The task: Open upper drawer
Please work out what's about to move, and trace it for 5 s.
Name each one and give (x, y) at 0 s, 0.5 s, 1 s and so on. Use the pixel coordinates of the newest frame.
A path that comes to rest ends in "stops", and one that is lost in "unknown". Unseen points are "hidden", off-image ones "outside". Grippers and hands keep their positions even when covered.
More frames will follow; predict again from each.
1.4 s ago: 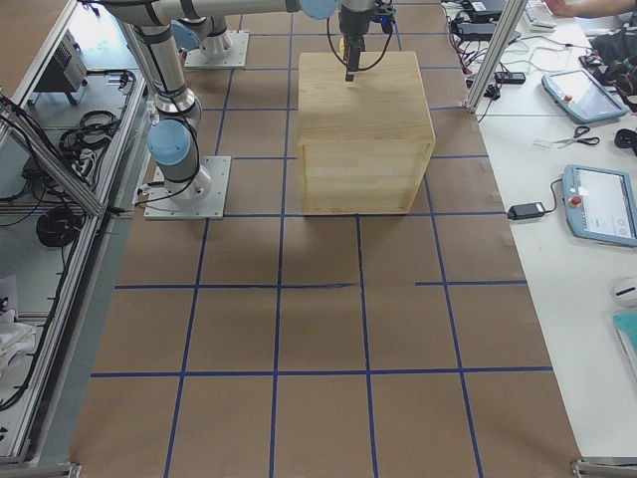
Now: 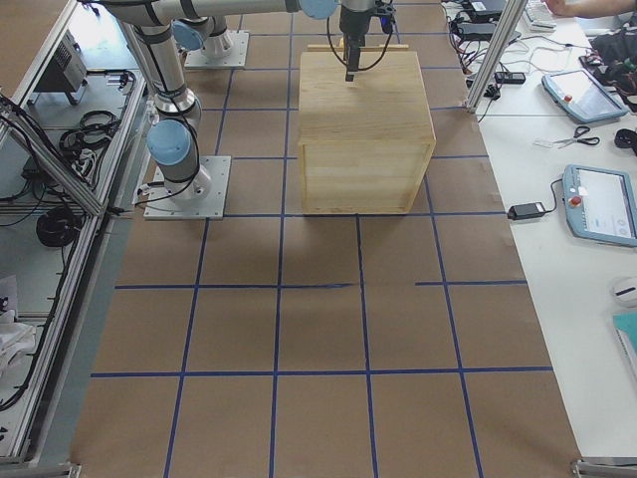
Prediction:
wooden upper drawer: (359, 88) (359, 83) (358, 78) (358, 72) (357, 66) (357, 61) (357, 58) stops

